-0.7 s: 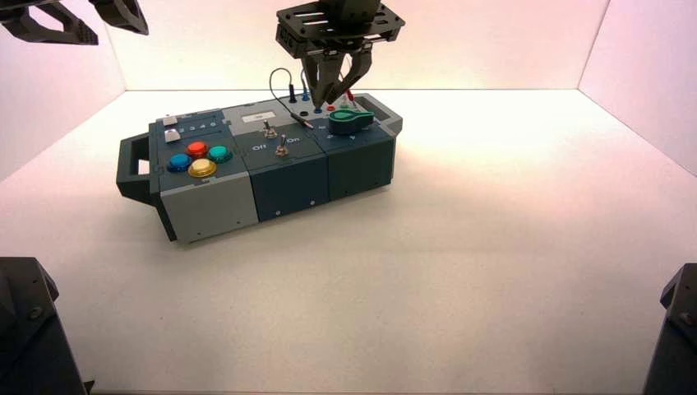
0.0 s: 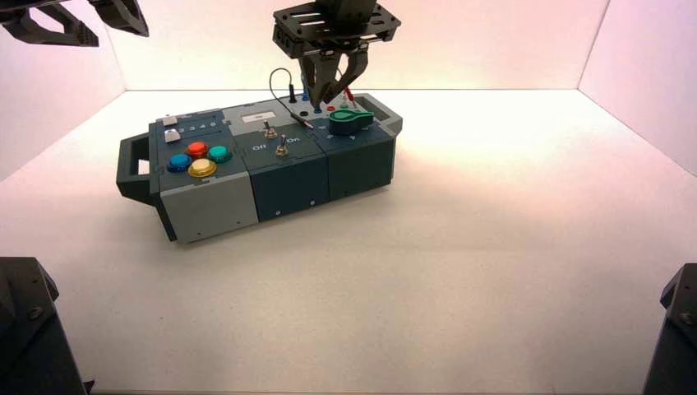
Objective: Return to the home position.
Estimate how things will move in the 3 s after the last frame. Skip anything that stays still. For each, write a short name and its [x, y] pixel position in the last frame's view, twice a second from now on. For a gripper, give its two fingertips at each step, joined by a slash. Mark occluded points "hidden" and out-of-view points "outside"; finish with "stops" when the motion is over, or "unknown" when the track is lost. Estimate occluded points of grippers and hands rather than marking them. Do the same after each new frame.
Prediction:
right gripper: [315, 106]/[326, 103] [315, 106]/[326, 103] [315, 89]/[326, 86] outside outside outside outside

